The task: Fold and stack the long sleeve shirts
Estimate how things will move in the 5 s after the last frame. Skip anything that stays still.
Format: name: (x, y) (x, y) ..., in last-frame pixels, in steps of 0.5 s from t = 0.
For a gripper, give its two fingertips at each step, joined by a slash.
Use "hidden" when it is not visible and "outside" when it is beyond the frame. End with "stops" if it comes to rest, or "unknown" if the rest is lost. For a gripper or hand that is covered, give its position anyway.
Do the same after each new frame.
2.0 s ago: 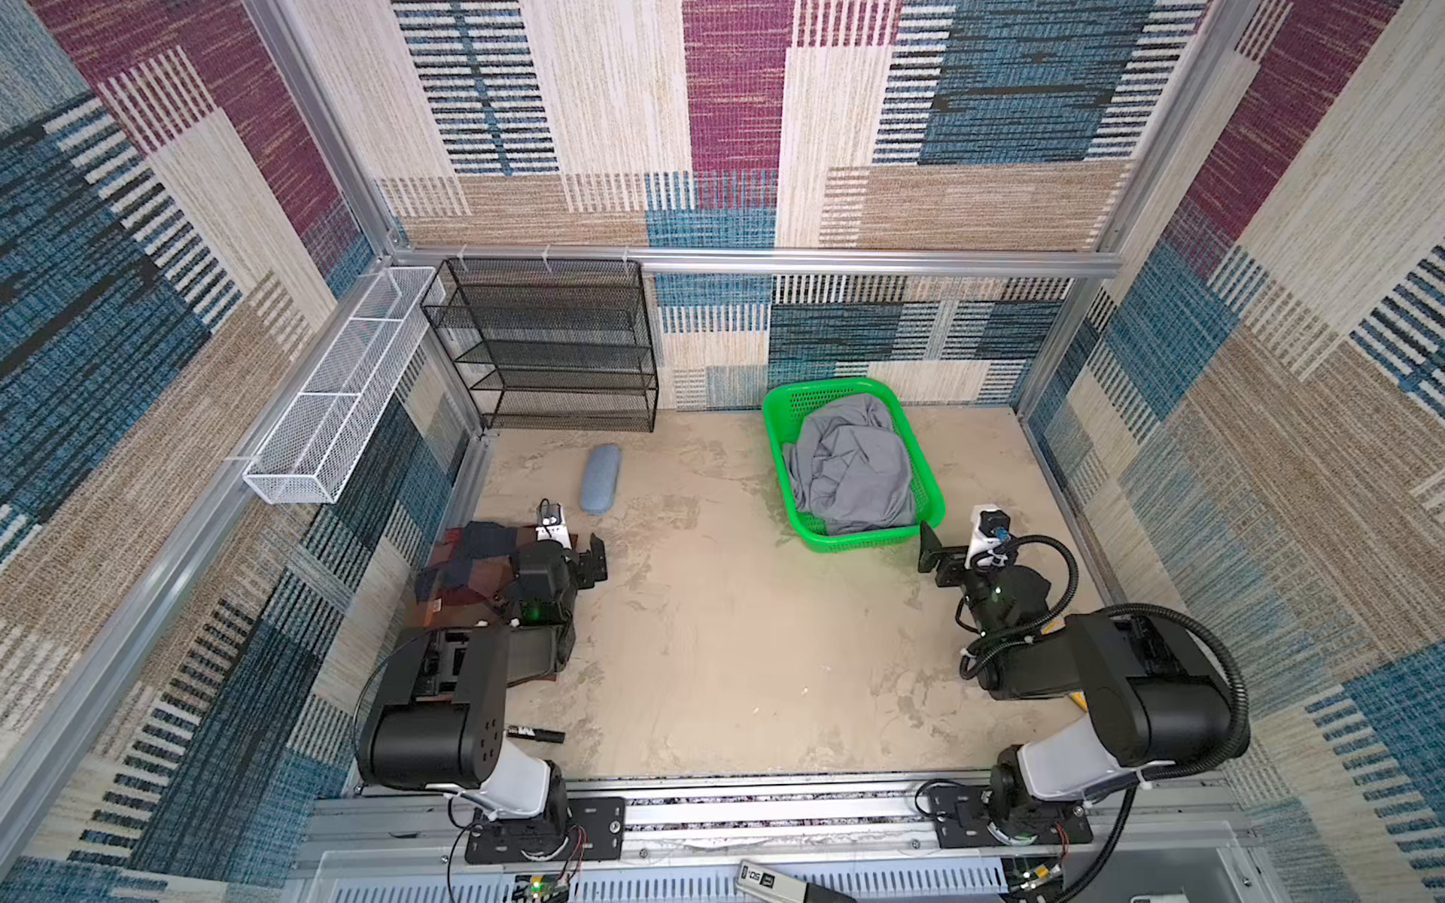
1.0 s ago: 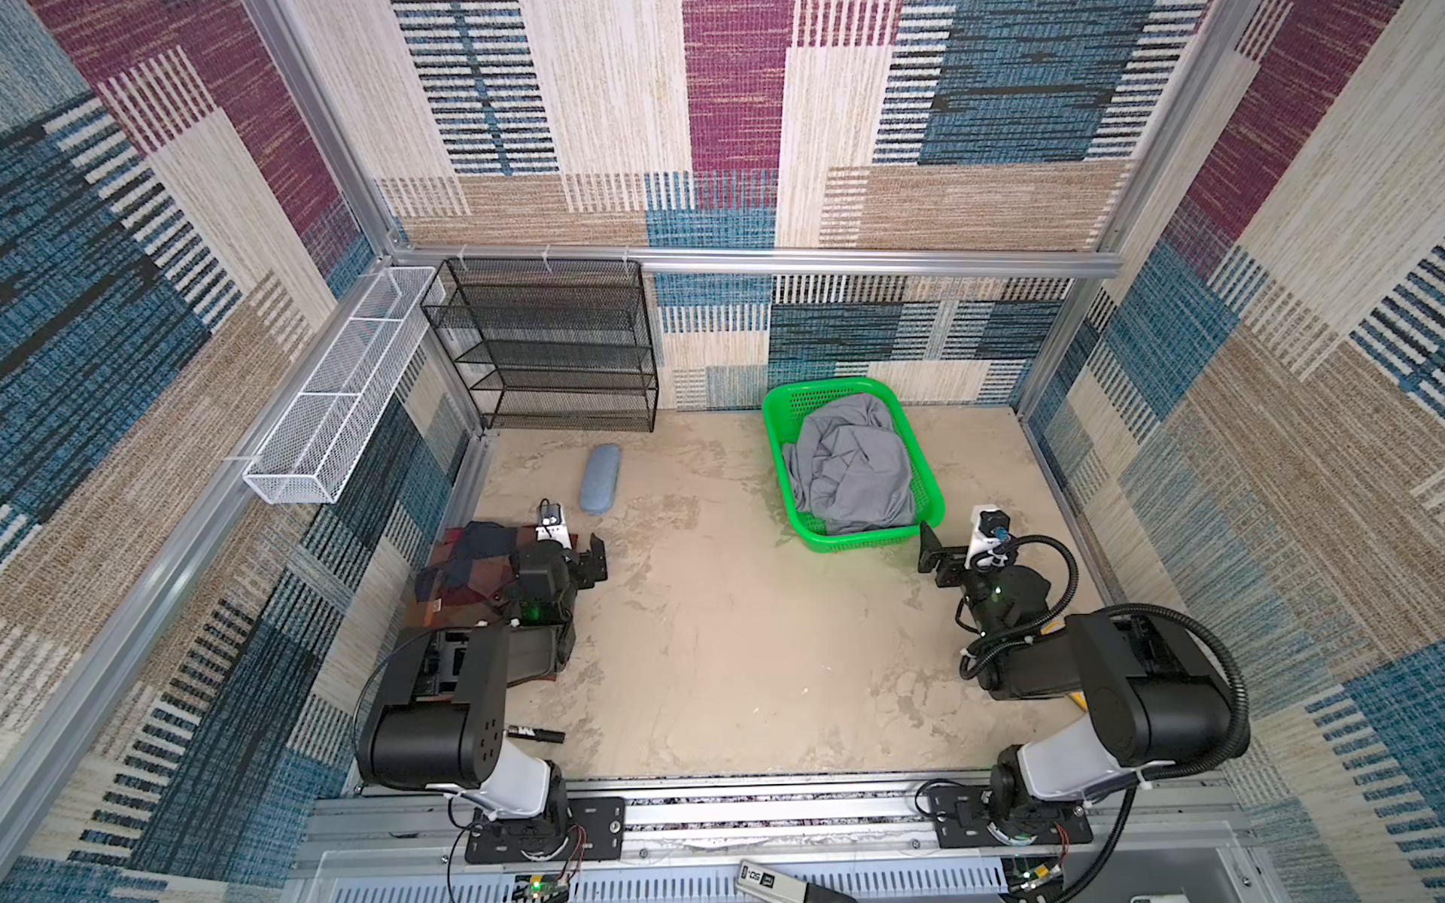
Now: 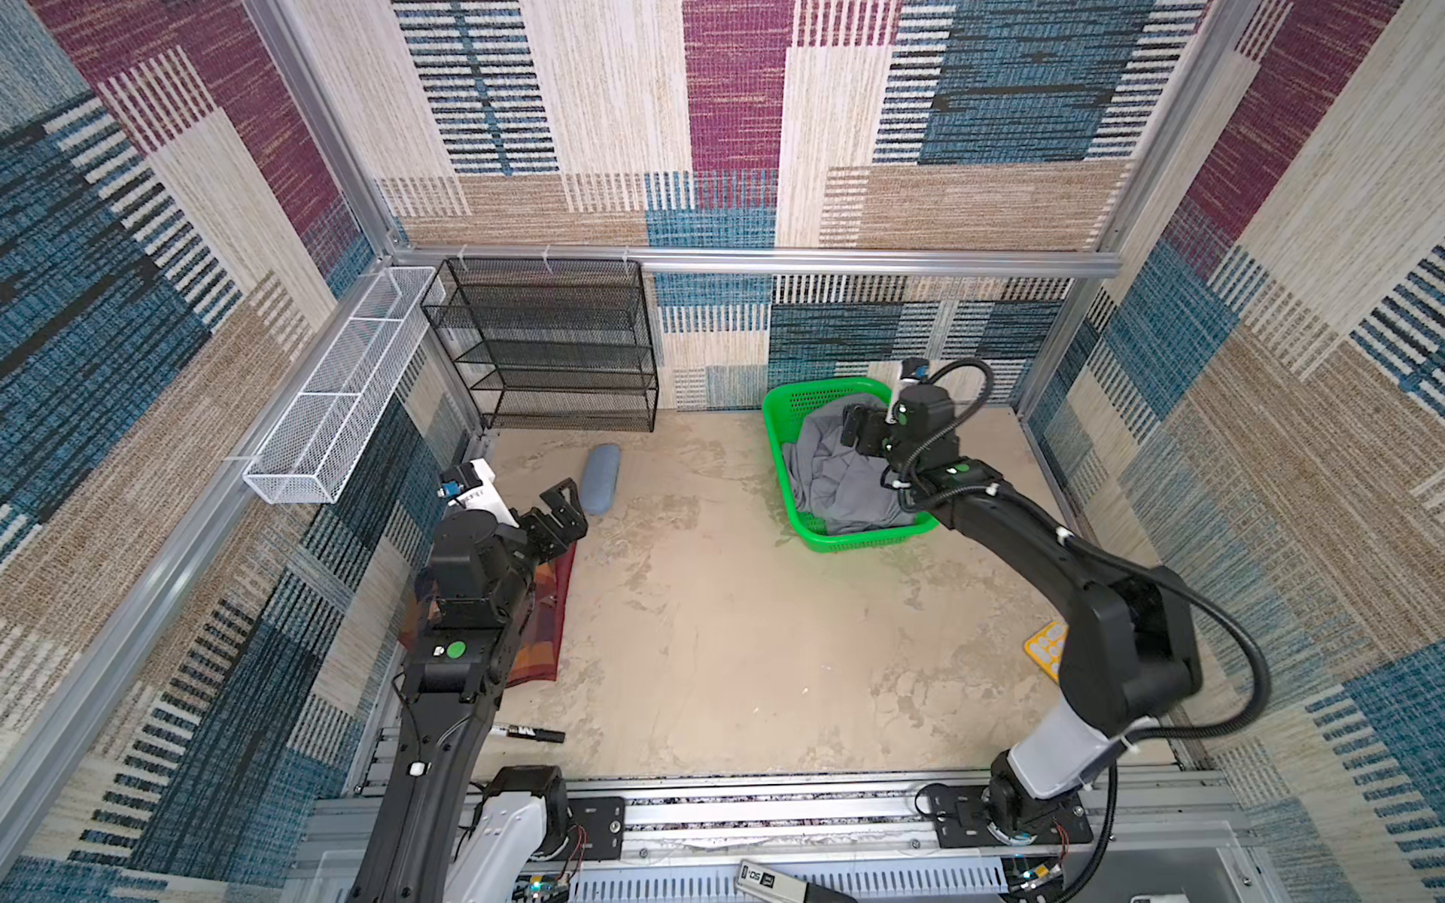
grey long sleeve shirt: (851, 465) (850, 467) (847, 467) (823, 411) (773, 438) (727, 488) (714, 506) (628, 562) (470, 612) (613, 568) (664, 571)
green plastic basket: (851, 463) (851, 463) (851, 463) (851, 463) (851, 463) (851, 463) (851, 463) (851, 463) (851, 463) (878, 465) (927, 470)
robot's left gripper: (516, 510)/(570, 483) (547, 545)/(597, 523) (575, 533)/(618, 517) (612, 509)/(653, 505) (632, 537)/(675, 580) (599, 539)/(652, 573) (650, 551)/(651, 552) (484, 507)/(487, 507) (495, 425)/(498, 425) (593, 441)/(596, 441) (661, 468)/(663, 468)
robot's right gripper: (846, 410)/(896, 417) (819, 464)/(855, 462) (826, 437)/(828, 437) (827, 318)/(829, 317) (807, 301)/(806, 300) (740, 344)/(738, 343) (689, 397)/(688, 395) (757, 391)/(778, 394) (805, 445)/(832, 453) (879, 466)/(903, 480) (946, 470)/(966, 491)

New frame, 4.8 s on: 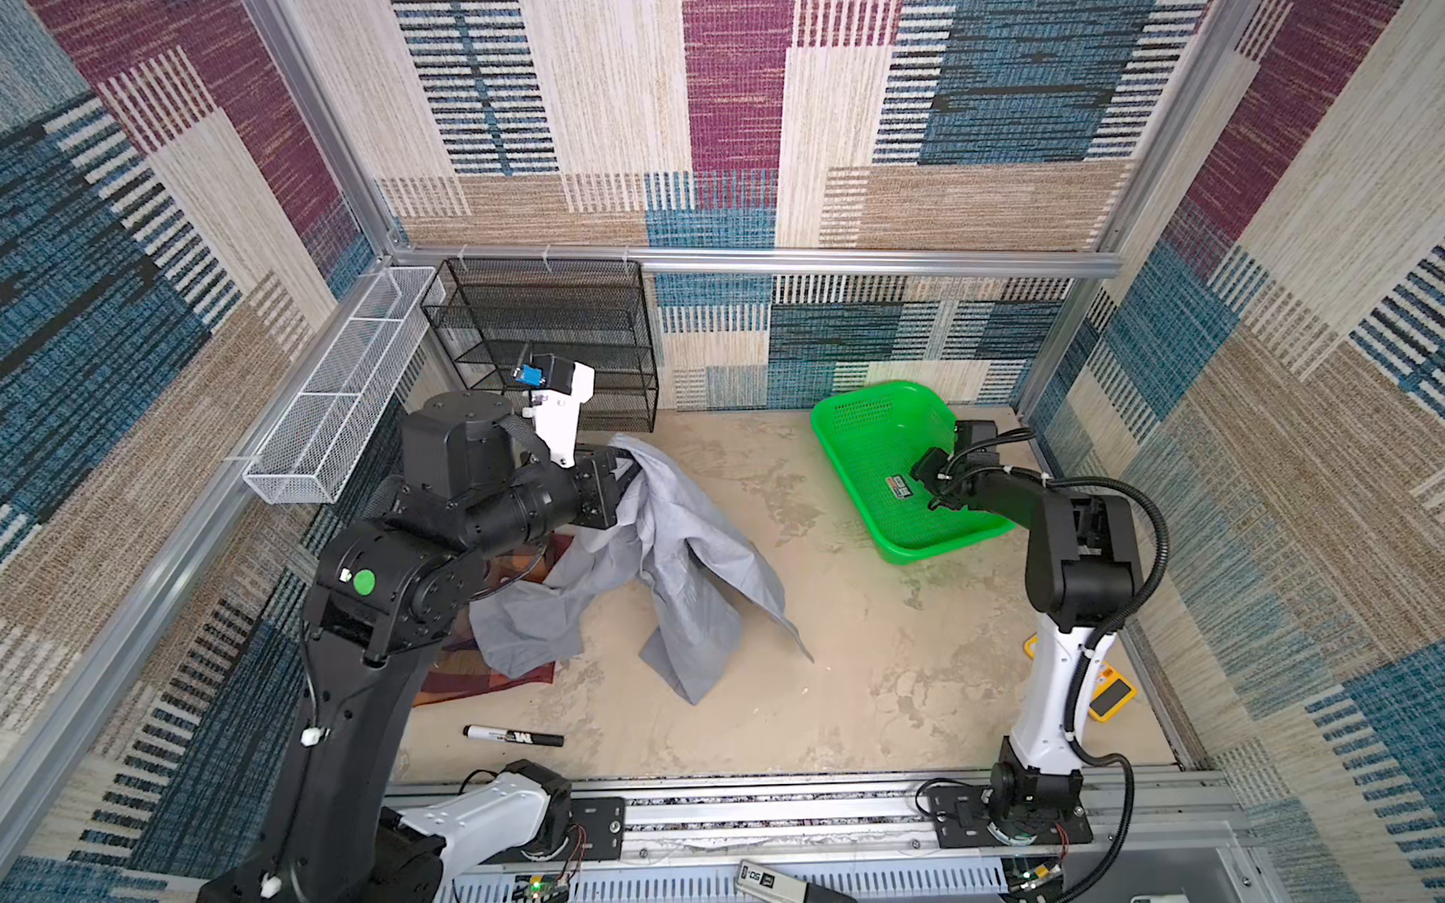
grey long sleeve shirt: (655, 567) (677, 577) (680, 580) (676, 584) (680, 591) (685, 595) (692, 594) (703, 577) stops
green plastic basket: (914, 470) (946, 470) (946, 472) (948, 472) (957, 472) (989, 469) (1013, 467) stops
robot's left gripper: (641, 457)/(643, 457) (687, 479)/(689, 480) (681, 483)/(683, 484) (649, 490)/(651, 490) (646, 500)/(649, 501) (651, 499)/(653, 500) (699, 499)/(701, 499) (732, 459)/(734, 459) (717, 458)/(719, 457) (696, 488)/(697, 487) (685, 486)/(686, 484)
robot's right gripper: (917, 466)/(939, 484) (968, 473)/(985, 498) (966, 461)/(987, 486) (827, 409)/(853, 418) (807, 459)/(836, 461) (844, 442)/(873, 448) (873, 422)/(906, 430) (804, 480)/(832, 471) (703, 604)/(736, 569) (679, 559)/(718, 542) (678, 590)/(717, 570)

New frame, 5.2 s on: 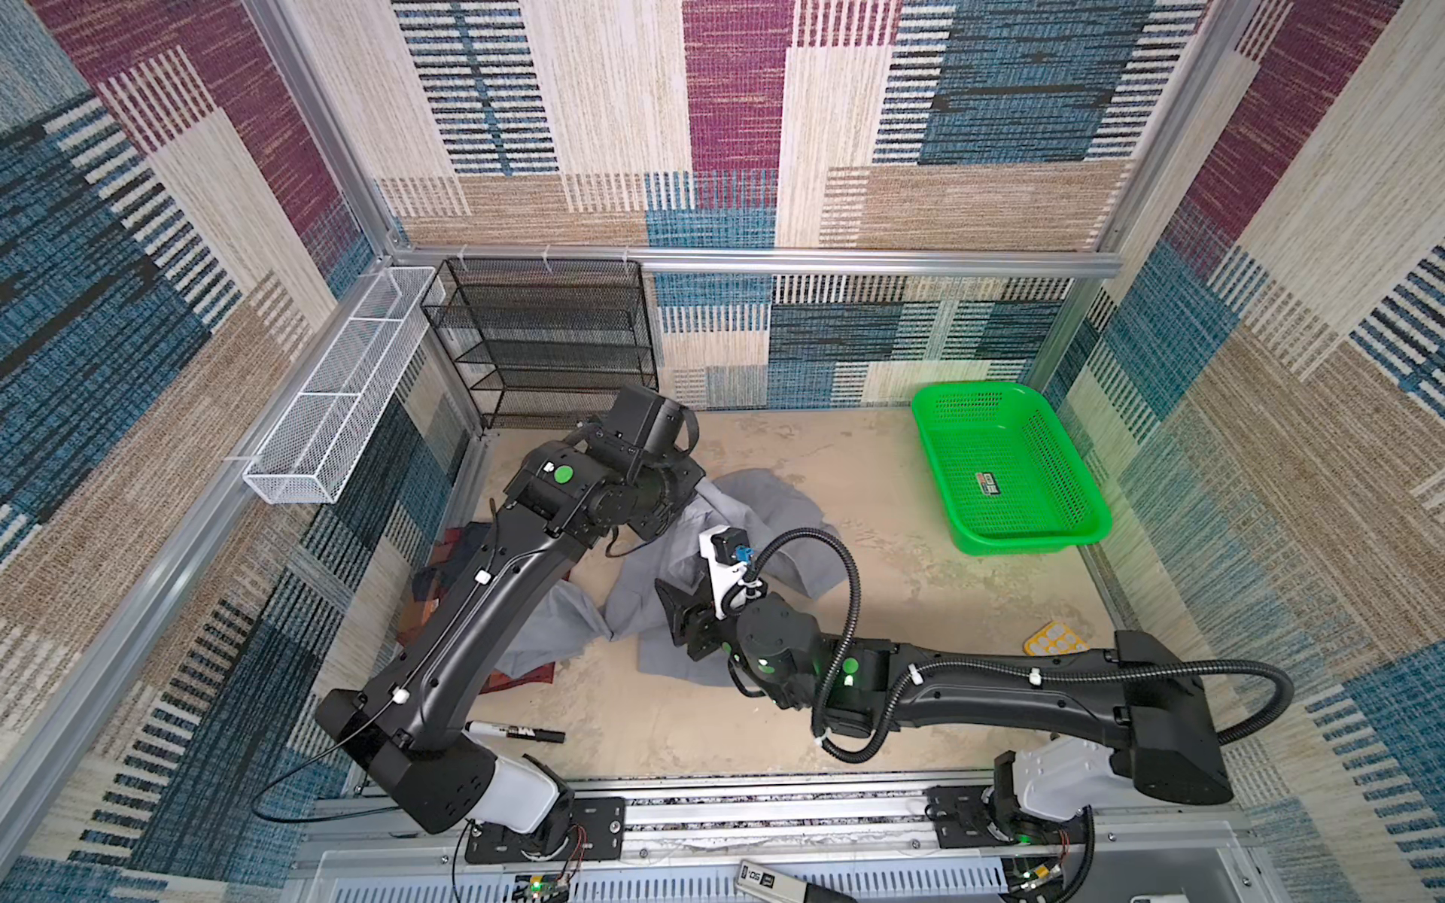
grey long sleeve shirt: (698, 580) (697, 582) (696, 584) (717, 588) (741, 571) (767, 549) (791, 530) (815, 515) (778, 552) (761, 570) (757, 575)
robot's left gripper: (686, 489)/(687, 487) (680, 488)/(681, 486) (655, 472)/(686, 441) (585, 508)/(642, 491) (617, 571)/(671, 574) (609, 564)/(661, 587) (626, 541)/(671, 565) (661, 552)/(663, 553) (680, 599)/(681, 599) (744, 605)/(745, 605) (804, 531)/(805, 531)
robot's right gripper: (659, 580)/(700, 561) (662, 551)/(669, 549) (720, 531)/(722, 530) (766, 487)/(768, 487) (802, 444)/(804, 443) (810, 411)/(811, 410) (823, 386)/(825, 385) (836, 348)/(837, 347) (768, 386)/(769, 386) (803, 436)/(829, 435) (814, 588)/(828, 567)

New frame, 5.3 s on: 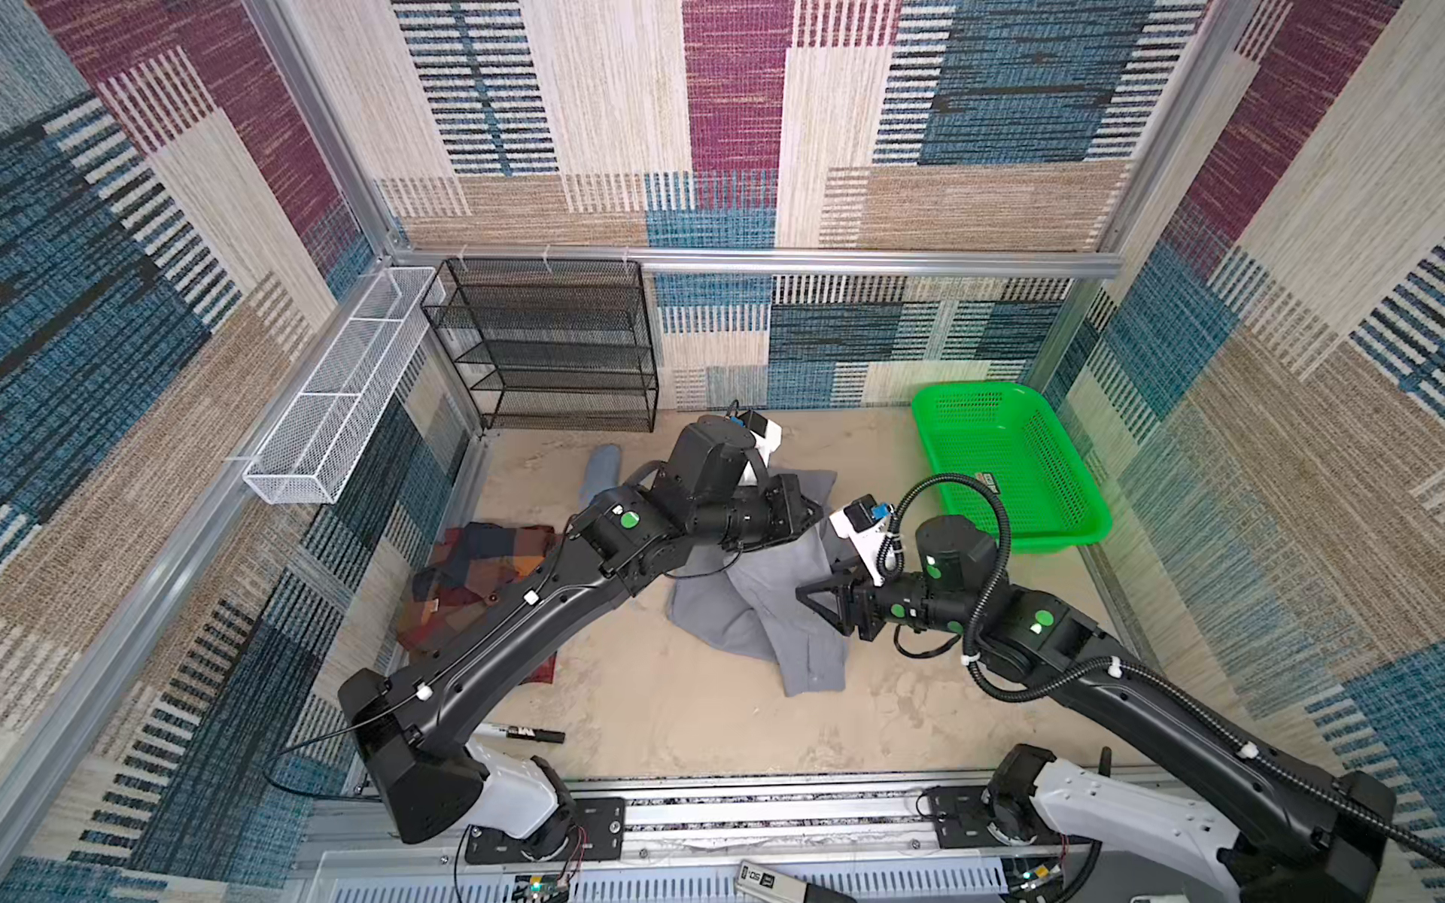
grey long sleeve shirt: (754, 578) (760, 578) (790, 543) (837, 497) (843, 476) (840, 467) (838, 461) (849, 488) (834, 461) (887, 333) (920, 404)
robot's left gripper: (820, 513)/(822, 512) (819, 503)/(821, 502) (644, 539)/(704, 543) (717, 628)/(767, 646) (851, 611)/(898, 674) (853, 611)/(888, 658) (839, 615)/(841, 617) (744, 592)/(746, 593) (668, 445)/(669, 446) (730, 209)/(732, 210) (718, 411)/(720, 413)
robot's right gripper: (797, 594)/(815, 576) (799, 577)/(799, 577) (880, 387)/(881, 387) (905, 278)/(906, 278) (893, 243)/(894, 243) (894, 241)/(895, 242) (909, 237)/(911, 237) (958, 235)/(959, 236) (887, 231)/(889, 232) (1000, 65)/(1001, 65) (1117, 270)/(1118, 269)

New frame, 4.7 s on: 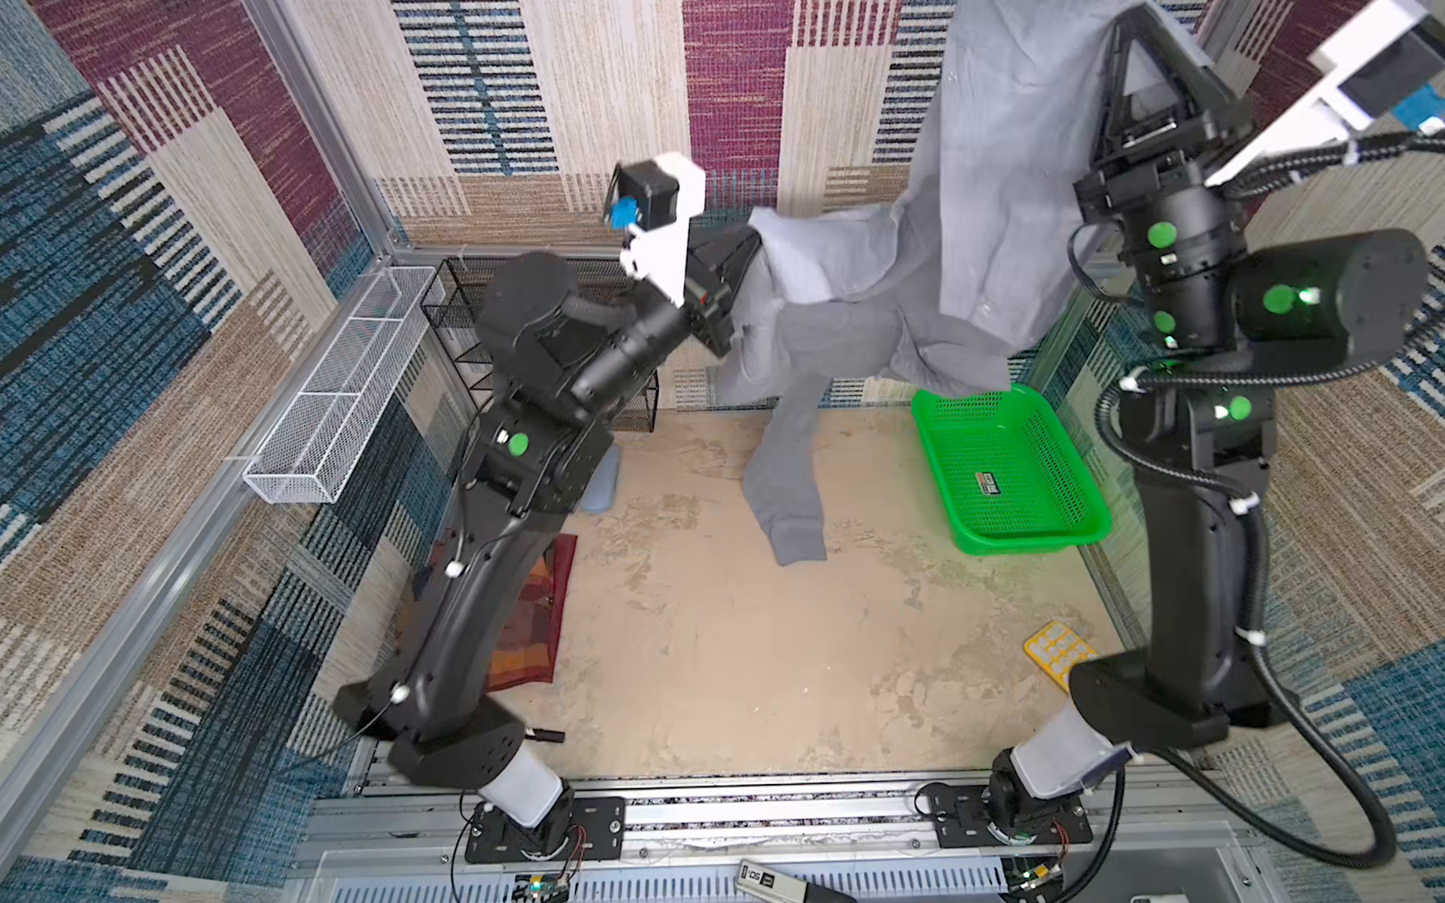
grey long sleeve shirt: (930, 264) (913, 498) (888, 606) (859, 629) (809, 646) (779, 650) (779, 650) (779, 650) (785, 646) stops
robot's left gripper: (757, 219)/(759, 221) (709, 535)/(711, 537) (700, 661)/(701, 663) (676, 693)/(677, 695) (643, 634)/(644, 635) (636, 633)/(638, 634) (649, 649)/(650, 651) (655, 650)/(656, 652) (666, 651)/(667, 653) (691, 647)/(693, 649) (676, 642)/(677, 645)
robot's right gripper: (1123, 19)/(1124, 18) (1054, 394)/(1055, 394) (978, 537)/(1006, 543) (1024, 480)/(1070, 483) (933, 623)/(974, 632) (930, 636)/(965, 649) (777, 540)/(816, 538) (717, 492)/(752, 483) (750, 482)/(753, 481) (802, 411)/(803, 411) (727, 481)/(768, 470)

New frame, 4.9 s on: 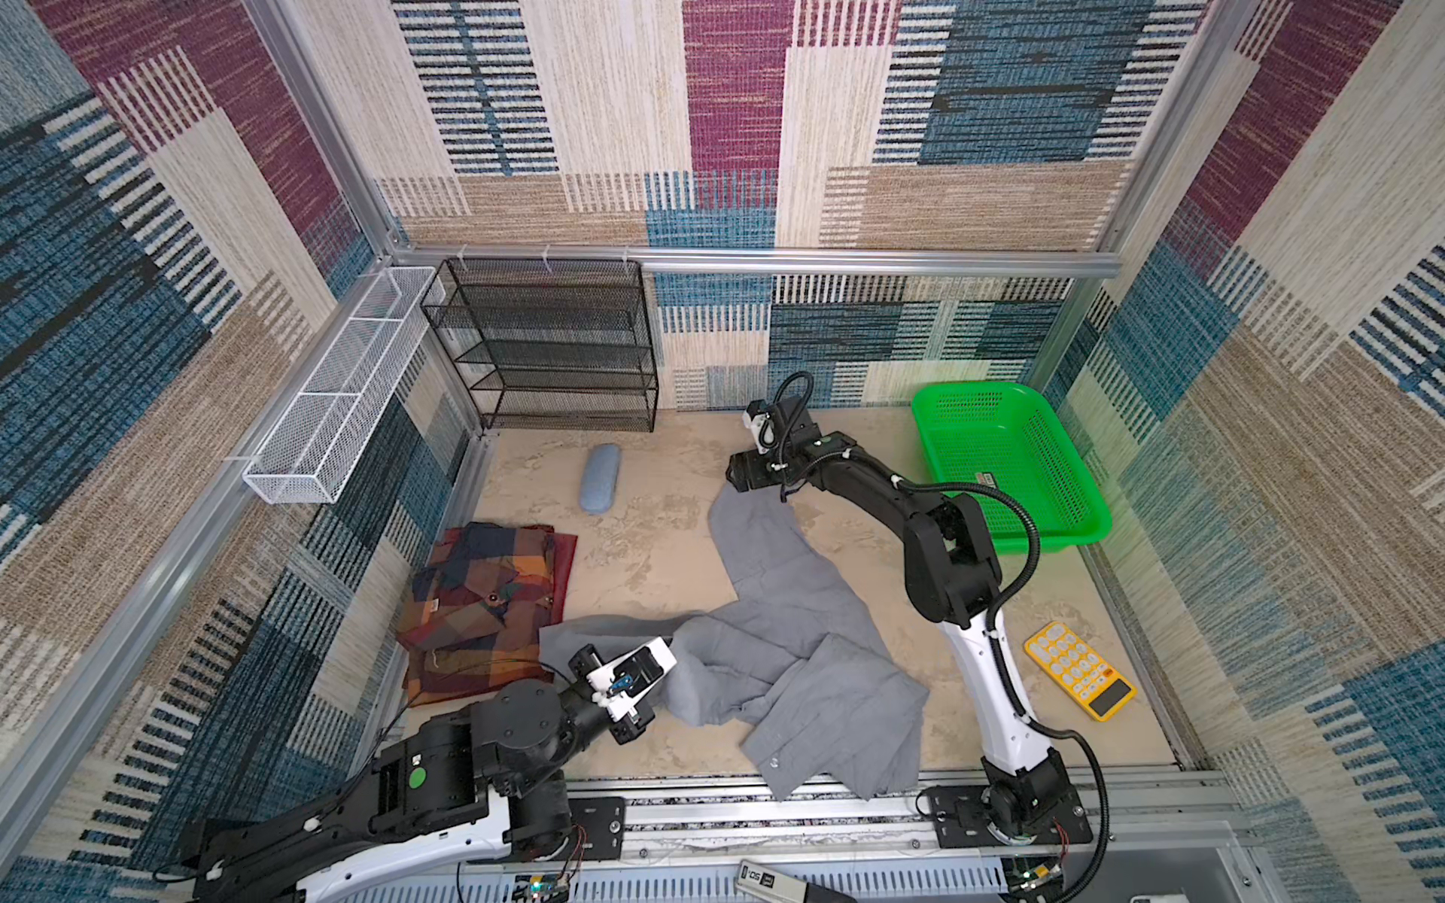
grey long sleeve shirt: (786, 646) (795, 616) (804, 587) (805, 572) (799, 571) stops
robot's left gripper: (676, 642)/(677, 644) (677, 643)/(678, 645) (695, 641)/(697, 643) (686, 613)/(705, 642) (659, 583)/(698, 614) (642, 604)/(669, 608) (660, 599)/(681, 600) (685, 496)/(707, 496) (634, 608)/(663, 598) (630, 646)/(658, 632) (651, 583)/(652, 582)
robot's right gripper: (731, 471)/(768, 463) (741, 495)/(766, 487) (798, 449)/(799, 448) (839, 382)/(841, 382) (814, 429)/(841, 429) (841, 535)/(874, 536) (855, 600)/(885, 602) (846, 609)/(878, 609) (840, 609)/(872, 608) (830, 613)/(861, 610) (831, 619)/(863, 616)

